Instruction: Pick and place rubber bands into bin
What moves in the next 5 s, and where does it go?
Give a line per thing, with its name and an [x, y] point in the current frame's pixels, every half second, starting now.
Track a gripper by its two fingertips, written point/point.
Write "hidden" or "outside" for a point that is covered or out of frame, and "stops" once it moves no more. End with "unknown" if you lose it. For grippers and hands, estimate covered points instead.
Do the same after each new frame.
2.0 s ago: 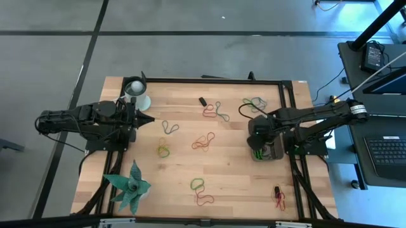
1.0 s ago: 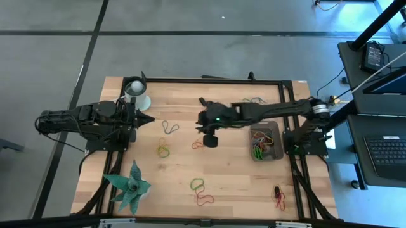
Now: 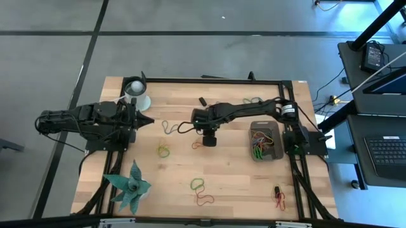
red rubber band: [203, 142] [203, 142] [203, 142] [203, 142] [203, 142] [203, 142] [203, 141] [204, 137] [206, 132] [209, 128] [207, 136]
yellow rubber band: [202, 144] [202, 144] [202, 144] [202, 144] [202, 144] [202, 144] [202, 143] [203, 140] [205, 137] [208, 133] [206, 141]
robot's right gripper: [205, 134]/[206, 130] [203, 140]/[203, 137] [203, 139]/[203, 138] [202, 128]/[202, 128] [211, 130]/[212, 127] [211, 136]/[213, 130] [213, 136]/[213, 136] [211, 124]/[211, 124] [221, 110]/[221, 110] [213, 116]/[213, 116] [206, 132]/[206, 132]

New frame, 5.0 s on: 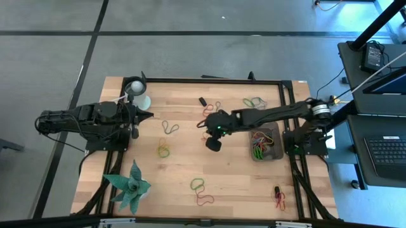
red rubber band: [207, 136] [206, 143] [203, 142] [194, 135] [204, 122] [236, 122] [256, 130] [256, 135] [259, 137] [259, 137] hidden
robot's right gripper: [206, 132]/[206, 132] [207, 143]/[207, 143] [199, 146]/[199, 146] [190, 132]/[190, 132] [203, 118]/[203, 118] [243, 110]/[243, 109] [268, 124]/[268, 124] [279, 136]/[279, 136] [270, 128]/[270, 128] [262, 135]/[262, 135] [262, 138]/[265, 136]

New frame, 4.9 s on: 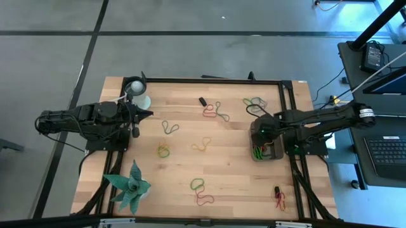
robot's left gripper: [154, 113]/[154, 114] [156, 114]/[156, 115] [180, 124]/[180, 124] [197, 145]/[197, 145] [197, 157]/[197, 161] [198, 173]/[199, 178] [194, 178]/[194, 183] [200, 166]/[200, 166] [210, 148]/[210, 148] [196, 163]/[198, 169] [190, 172]/[193, 177]
robot's right gripper: [262, 138]/[264, 137] [264, 135]/[267, 134] [265, 135]/[266, 134] [264, 134]/[264, 134] [270, 133]/[270, 133] stops

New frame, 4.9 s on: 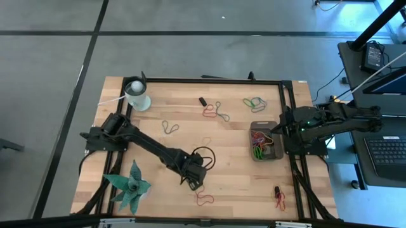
robot's left gripper: [190, 170]/[194, 176] [191, 179]/[194, 184] [190, 175]/[190, 175] [195, 166]/[195, 166] [230, 134]/[230, 134] [260, 124]/[260, 124] [269, 138]/[269, 138] [266, 136]/[266, 141] [261, 135]/[260, 140] [230, 125]/[230, 127] [197, 123]/[197, 123]

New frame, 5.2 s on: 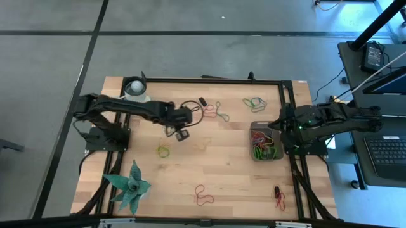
dark teal rubber band: [170, 128] [170, 128] [170, 128] [170, 128] hidden hidden hidden hidden hidden [265, 149] [266, 150]
robot's left gripper: [183, 123]/[184, 123] [163, 121]/[166, 126] [161, 118]/[167, 124] [163, 121]/[168, 126] [173, 125]/[173, 125] [200, 115]/[200, 115] [229, 105]/[229, 105] [262, 114]/[262, 114] [268, 132]/[269, 134] [267, 133]/[270, 138] [253, 124]/[254, 126]
robot's right gripper: [268, 127]/[268, 126] [268, 126]/[268, 126] [267, 123]/[267, 122] [267, 123]/[267, 122] [267, 122]/[267, 122] [267, 122]/[267, 122] [266, 122]/[266, 121] [277, 119]/[277, 119] [282, 120]/[282, 120] stops

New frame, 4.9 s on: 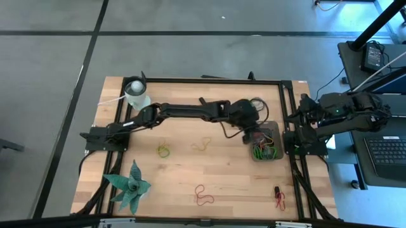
robot's left gripper: [260, 127]/[261, 131] [227, 118]/[227, 118] [197, 121]/[197, 121] [175, 119]/[175, 119] [172, 117]/[172, 117] [171, 117]/[171, 117] [172, 118]/[172, 118] [172, 118]/[172, 118] [168, 112]/[168, 113] [162, 116]/[162, 117] [164, 127]/[164, 127]
robot's right gripper: [283, 121]/[283, 121] [272, 124]/[272, 124] [268, 149]/[268, 149] [280, 175]/[280, 175] [277, 194]/[282, 192] [277, 199]/[282, 197] [278, 199]/[281, 198] [278, 204]/[278, 204] [283, 193]/[284, 192] [282, 191]/[283, 191] [280, 195]/[280, 195]

